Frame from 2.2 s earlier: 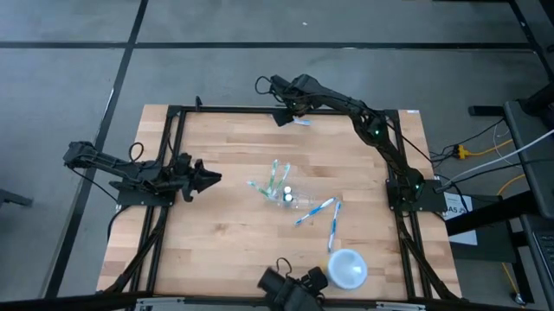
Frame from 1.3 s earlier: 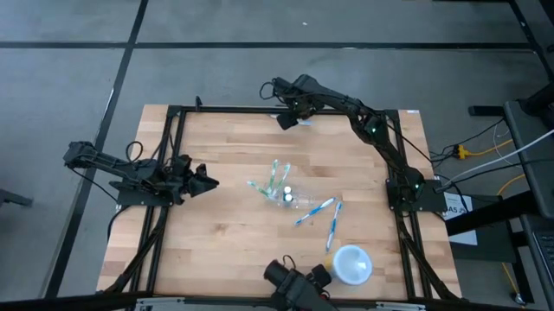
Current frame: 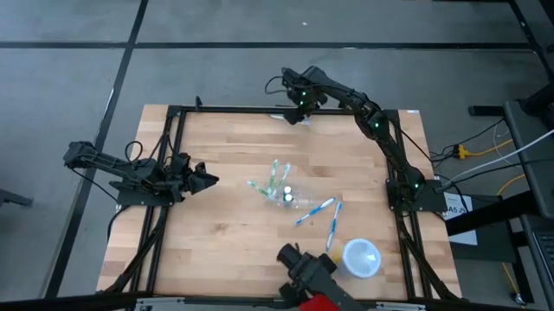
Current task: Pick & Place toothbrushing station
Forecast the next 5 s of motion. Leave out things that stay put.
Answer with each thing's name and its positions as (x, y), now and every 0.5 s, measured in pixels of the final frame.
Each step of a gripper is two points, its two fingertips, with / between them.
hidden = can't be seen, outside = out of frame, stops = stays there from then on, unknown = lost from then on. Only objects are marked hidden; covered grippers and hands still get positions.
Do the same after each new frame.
blue and white toothbrush: (290, 119) (290, 119) (289, 119) (287, 121) (283, 125) (279, 130) (301, 164) (303, 202) (293, 197) (302, 184) (313, 184)
robot's right gripper: (301, 120)/(308, 115) (306, 123)/(314, 118) (306, 127)/(312, 123) (309, 126)/(311, 126) (309, 123)/(309, 123) (307, 117)/(308, 117) (322, 127)/(322, 127) (316, 185)/(316, 185) (304, 179)/(304, 179) (316, 167)/(316, 167) (329, 164)/(329, 164)

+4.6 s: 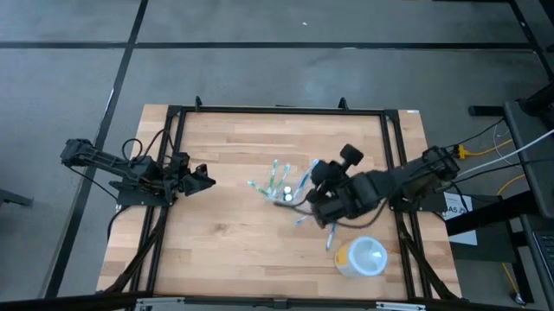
blue and white toothbrush: (304, 181) (315, 185) stops
robot's left gripper: (215, 183)/(212, 186) (218, 184)/(215, 186) (219, 185)/(216, 187) (218, 187)/(215, 189) (218, 187)/(214, 189) (217, 188)/(214, 191) (216, 192)/(213, 194) (215, 198)/(212, 200) stops
robot's right gripper: (320, 162)/(320, 162) (330, 165)/(330, 165) (321, 172)/(322, 171) (319, 175)/(329, 169) (289, 228)/(291, 216) (289, 255)/(288, 246) (291, 244)/(288, 238) (291, 237)/(289, 233) (293, 235)/(291, 230) (295, 234)/(292, 229) (286, 231)/(284, 227)

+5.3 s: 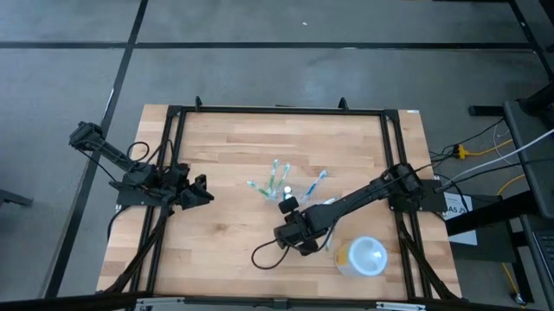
blue and white toothbrush: (316, 210) hidden hidden (306, 200) (297, 195) (291, 188) (294, 182) (296, 185) hidden (299, 186) (299, 186)
robot's right gripper: (291, 228)/(289, 224) (294, 226)/(292, 221) (295, 223)/(295, 223) (279, 225)/(279, 225) (275, 201)/(275, 201) (287, 173)/(287, 173) (292, 162)/(292, 162) (297, 173)/(297, 173) (295, 177)/(298, 174) (308, 170)/(316, 163) (352, 163)/(357, 161)

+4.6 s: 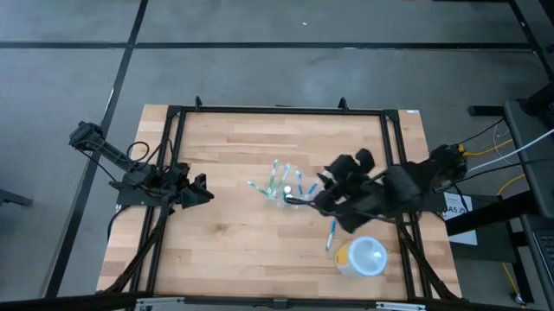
blue and white toothbrush: (333, 226) (333, 226) (333, 226) (333, 226) (333, 226) (333, 226) (333, 226) (333, 226) (334, 227) (335, 227) (330, 214)
robot's right gripper: (318, 173)/(325, 167) (357, 158)/(361, 156) (393, 134)/(396, 135) (386, 178)/(390, 179) (364, 183)/(368, 184) (350, 189)/(354, 190) (343, 200)/(352, 201) (336, 198)/(344, 200) (336, 201)/(344, 202) (339, 206)/(342, 206) (336, 201)/(336, 201)

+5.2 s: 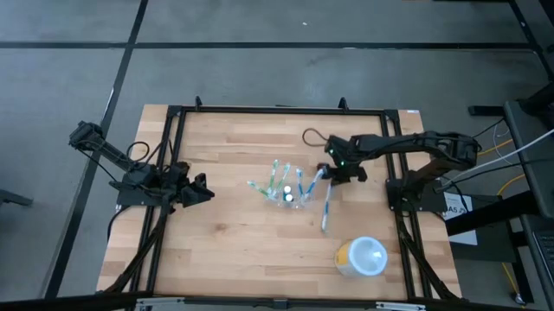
blue and white toothbrush: (312, 187) (312, 187) (312, 187) (312, 187) (312, 187) (312, 187) (312, 187) (313, 187) (313, 173) stops
blue and white toothbrush: (299, 186) (299, 186) (299, 186) (299, 186) (299, 186) (300, 186) (300, 185) (301, 184) (306, 161) stops
blue and white toothbrush: (327, 205) (325, 159) (319, 142) (317, 153) (317, 171) (316, 185) (315, 186) (313, 188) (313, 178) stops
clear toothbrush holder with toothpaste and green brushes: (289, 197) (289, 197) (289, 197) (289, 197) (289, 197) (289, 197) (289, 197) (289, 197) (302, 178) stops
robot's left gripper: (214, 196)/(211, 199) (213, 194)/(209, 197) (212, 191)/(209, 193) (216, 199)/(213, 203) (219, 188)/(217, 193) (221, 193)/(220, 198) (225, 194)/(223, 199) stops
robot's right gripper: (332, 187)/(332, 187) (334, 143)/(334, 143) (331, 118)/(331, 118) (317, 181)/(317, 181) (316, 182)/(316, 182) (315, 180)/(315, 180) (315, 182)/(315, 182) (312, 190)/(312, 190) (311, 189)/(315, 186) (315, 171)/(318, 167) (335, 156)/(335, 156)

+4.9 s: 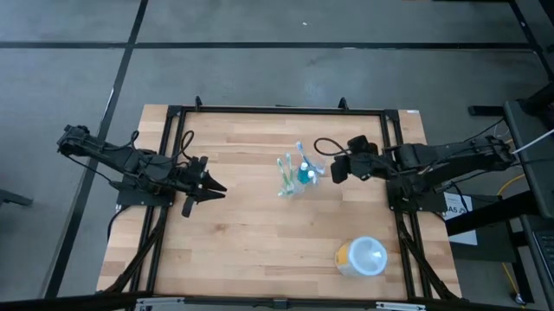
blue and white toothbrush: (314, 170) (314, 170) (314, 171) (311, 175) (296, 195) (293, 199) (293, 199) (292, 207) (292, 218) stops
blue and white toothbrush: (306, 161) (306, 161) (306, 161) (303, 165) (290, 182) (287, 186) (287, 186) (289, 194) (292, 202) stops
blue and white toothbrush: (313, 175) (313, 176) (313, 176) (310, 180) (293, 199) (289, 203) (289, 203) (287, 212) (287, 219) stops
clear toothbrush holder with toothpaste and green brushes: (302, 177) (301, 177) (301, 178) (297, 181) (280, 199) (277, 202) (277, 202) (275, 206) (276, 212) stops
robot's left gripper: (227, 191)/(226, 196) (227, 188)/(226, 193) (228, 186)/(227, 190) (227, 189)/(226, 194) (225, 194)/(223, 199) (222, 200)/(220, 205) (222, 207)/(221, 211) (223, 212)/(222, 216) (215, 221)/(214, 225) (218, 231)/(218, 233) (233, 228)/(233, 228)
robot's right gripper: (335, 158)/(336, 158) (335, 150)/(335, 150) (330, 152)/(330, 152) (318, 165)/(318, 165) (305, 193)/(305, 193) (305, 182)/(305, 182) (300, 177)/(300, 177) (294, 193)/(294, 193) (299, 195)/(299, 195) (316, 192)/(316, 192) (318, 206)/(318, 206)

